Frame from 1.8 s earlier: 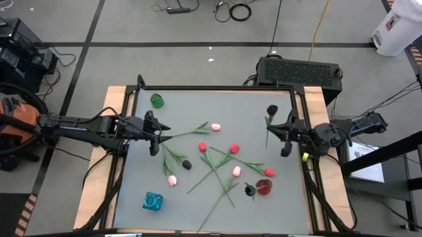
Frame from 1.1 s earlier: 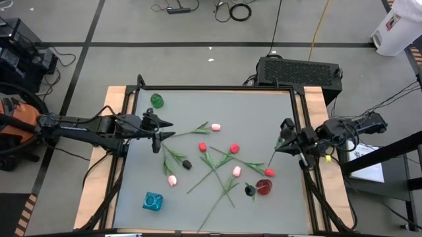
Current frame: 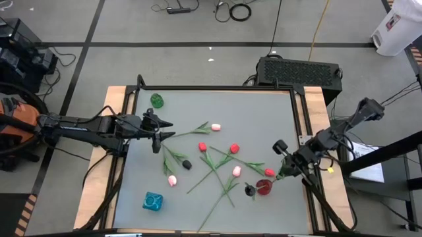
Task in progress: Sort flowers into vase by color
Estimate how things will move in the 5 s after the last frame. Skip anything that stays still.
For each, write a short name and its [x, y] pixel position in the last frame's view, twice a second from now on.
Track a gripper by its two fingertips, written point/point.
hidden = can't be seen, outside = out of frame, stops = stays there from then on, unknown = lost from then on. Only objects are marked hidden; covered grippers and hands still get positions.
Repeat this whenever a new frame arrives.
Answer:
black tulip: [282, 172] [279, 175] [279, 175] [274, 172] [261, 180] [255, 186] stops
robot's left gripper: [173, 125]/[175, 133] [173, 125]/[175, 133] [173, 127]/[175, 135] [173, 127]/[175, 135] [173, 126]/[175, 135] [173, 126]/[175, 135] [173, 126]/[175, 135] [173, 126]/[175, 135] [177, 134]/[177, 143] [181, 141]/[180, 150] [174, 148]/[172, 156]
robot's right gripper: [277, 178]/[277, 178] [273, 181]/[273, 181] [272, 181]/[272, 181] [271, 179]/[268, 175] [272, 180]/[267, 174] [272, 180]/[268, 174] [272, 180]/[268, 174] [265, 152]/[264, 145] [263, 145]/[264, 138] stops

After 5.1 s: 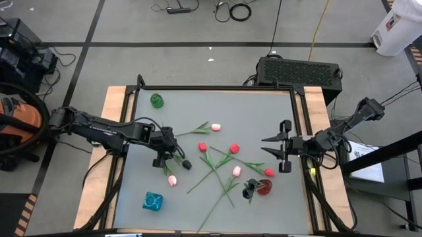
black tulip: [179, 158] [179, 158] [179, 158] [184, 154] [189, 150] [200, 136] [216, 117] [226, 107] [231, 104] [234, 105] [237, 106]
robot's left gripper: [174, 148]/[172, 156] [174, 149]/[172, 157] [174, 150]/[172, 158] [173, 153]/[173, 155] [178, 152]/[178, 153] [193, 136]/[193, 137] [214, 115]/[215, 116] [223, 104]/[224, 105] [235, 106]/[235, 107] [239, 105]/[239, 106] [240, 109]/[240, 110]
robot's right gripper: [261, 148]/[261, 141] [261, 148]/[261, 141] [261, 148]/[261, 142] [261, 148]/[261, 142] [261, 148]/[261, 142] [260, 149]/[260, 143] [261, 148]/[261, 142] [265, 142]/[266, 135] [262, 132]/[263, 125] [256, 124]/[258, 118] [248, 122]/[250, 116]

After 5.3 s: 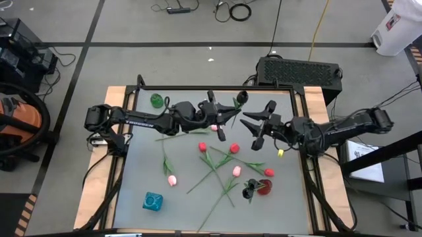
black tulip: [239, 106] [239, 107] [239, 107] [240, 108] [240, 108] [244, 109] [259, 108] [270, 120] [277, 139] [278, 160] [270, 176]
robot's left gripper: [240, 109]/[240, 110] [240, 110]/[240, 111] [240, 112]/[241, 113] [241, 112]/[241, 113] [241, 113]/[241, 115] [241, 113]/[241, 118] [240, 114]/[241, 119] [239, 116]/[240, 121] [239, 116]/[240, 121] [239, 116]/[240, 121] [239, 120]/[239, 125]
robot's right gripper: [240, 119]/[242, 114] [235, 118]/[237, 112] [235, 117]/[237, 112] [236, 115]/[236, 114] [236, 115]/[236, 115] [239, 113]/[239, 113] [255, 114]/[255, 114] [267, 126]/[267, 126] [273, 148]/[273, 148] [274, 167]/[274, 167] [270, 183]/[270, 183]

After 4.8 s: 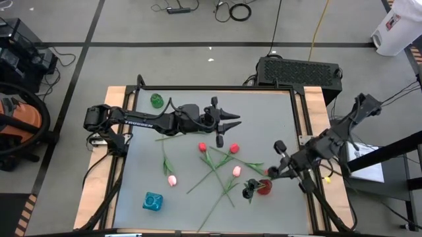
black tulip: [272, 174] [269, 178] [266, 182] [264, 184] [264, 184] [263, 185] [260, 187] [258, 191] [256, 194] stops
robot's left gripper: [239, 118]/[240, 123] [236, 125]/[237, 130] [236, 129]/[236, 134] [233, 139]/[233, 144] [228, 158]/[225, 163] [228, 157]/[226, 161] [228, 157]/[226, 161] [229, 154]/[227, 159] [219, 141]/[218, 145] [206, 130]/[206, 135] [198, 123]/[199, 127]
robot's right gripper: [270, 179]/[270, 179] [269, 182]/[269, 182] [266, 184]/[266, 184] [265, 185]/[265, 185] [265, 185]/[265, 185] [265, 186]/[264, 185] [267, 187]/[264, 182] [272, 183]/[269, 178] [265, 165]/[264, 159] stops

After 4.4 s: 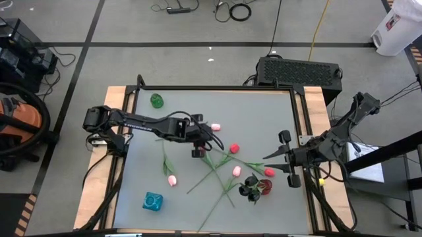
pink tulip: [196, 131] [196, 131] [196, 131] [196, 131] [196, 131] [196, 130] [196, 130] [196, 129] [198, 119] [192, 106] [167, 90]
robot's left gripper: [207, 133]/[207, 137] [200, 123]/[201, 127] [190, 122]/[191, 126] [194, 128]/[194, 132] [193, 129]/[194, 133] [193, 129]/[193, 132] [193, 130]/[193, 131] [193, 130]/[193, 130] [197, 121]/[197, 121] [191, 108]/[191, 109] [163, 94]/[163, 94]

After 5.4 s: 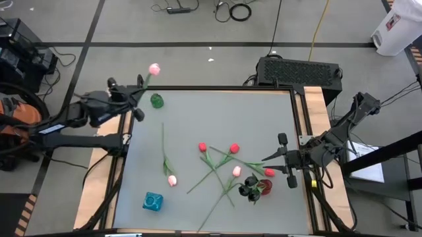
pink tulip: [146, 84] [139, 84] [133, 85] [131, 83] [135, 79] [137, 74] [139, 70] [140, 70] [141, 70] stops
robot's left gripper: [145, 89]/[145, 89] [130, 88]/[130, 88] [132, 88]/[133, 88] [133, 86]/[134, 86] [141, 81]/[141, 81] [141, 75]/[141, 75] [142, 72]/[143, 72] stops

